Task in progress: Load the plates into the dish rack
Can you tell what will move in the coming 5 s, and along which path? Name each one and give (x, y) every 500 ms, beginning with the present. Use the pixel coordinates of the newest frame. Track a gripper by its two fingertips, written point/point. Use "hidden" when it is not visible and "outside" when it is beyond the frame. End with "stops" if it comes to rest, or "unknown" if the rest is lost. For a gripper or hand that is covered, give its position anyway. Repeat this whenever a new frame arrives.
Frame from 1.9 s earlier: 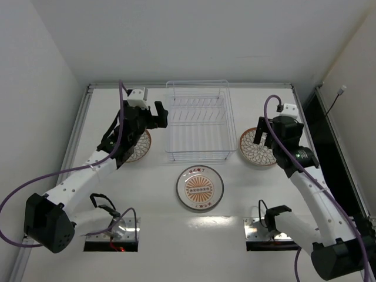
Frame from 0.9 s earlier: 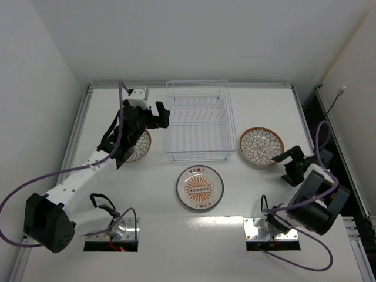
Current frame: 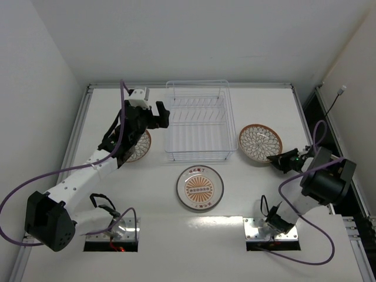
brown-rimmed floral plate: (260, 143) (273, 122) (255, 106) (231, 99) (224, 96) (220, 95) (216, 97) (214, 100) stops
robot's left gripper: (149, 110)/(169, 111) (142, 108)/(162, 104) (143, 106)/(164, 102) (155, 108)/(175, 110) (153, 107)/(173, 108) (153, 107)/(174, 108) (153, 107)/(174, 108) (153, 107)/(174, 108) (153, 107)/(174, 108) (150, 107)/(171, 108) (141, 109)/(163, 107)
robot's right gripper: (269, 158)/(269, 158) (285, 141)/(285, 142) (269, 109)/(269, 109) (246, 99)/(247, 99) (238, 92)/(239, 92) (229, 94)/(230, 94) (221, 96)/(221, 96) (216, 100)/(217, 100) (204, 106)/(217, 106) (216, 96)/(234, 98) (224, 144)/(242, 144)

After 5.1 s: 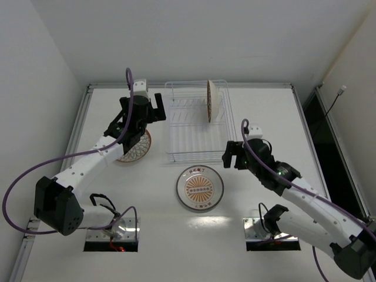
orange sunburst plate: (200, 187) (200, 187) (198, 188) (197, 184) (213, 157) (218, 124) (204, 105) (201, 96) (203, 97) (202, 100) (202, 102)
robot's left gripper: (140, 109)/(162, 107) (140, 110)/(161, 108) (140, 110)/(161, 108) (138, 110)/(160, 107) (134, 109)/(156, 106) (133, 109)/(154, 105) (131, 109)/(153, 105) stops
robot's right gripper: (223, 156)/(240, 156) (216, 184)/(230, 187) (212, 188)/(219, 191) (216, 189)/(216, 189) (237, 162)/(237, 162) (233, 121)/(233, 121) (209, 94)/(209, 94) (204, 95)/(204, 95) (207, 96)/(207, 96) (206, 99)/(208, 99) (204, 104)/(213, 102)

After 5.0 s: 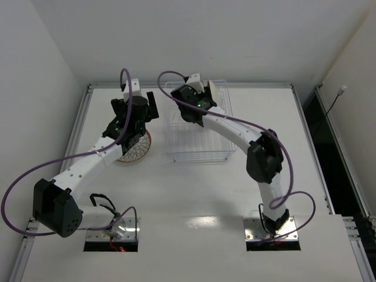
brown-rimmed floral plate: (130, 143) (130, 143) (130, 143) (130, 143) (129, 143) (121, 140) (127, 131) (150, 88) (185, 88) (193, 90) (189, 93)
robot's left gripper: (129, 110)/(151, 106) (131, 114)/(153, 112) (140, 125)/(161, 128) (129, 149)/(148, 154) (131, 148)/(148, 153) (139, 145)/(141, 145) (137, 133)/(138, 133) (153, 74)/(153, 74) (187, 80)/(187, 80) (191, 81)/(191, 81) (189, 85)/(189, 85)
robot's right gripper: (204, 104)/(213, 102) (217, 137)/(231, 136) (221, 168)/(236, 168) (220, 169)/(236, 169) (220, 169)/(236, 167) (221, 169)/(236, 168) (221, 169)/(237, 168) stops

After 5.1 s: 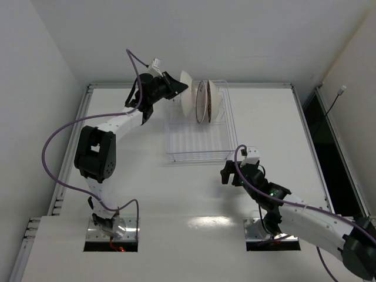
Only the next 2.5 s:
brown-rimmed floral plate: (187, 94) (187, 97) (189, 102) stops
robot's left gripper: (188, 85)/(188, 85) (188, 89)/(189, 89) (189, 92)/(195, 90) (187, 86)/(201, 83) (189, 74)/(205, 75) (155, 109)/(176, 114)

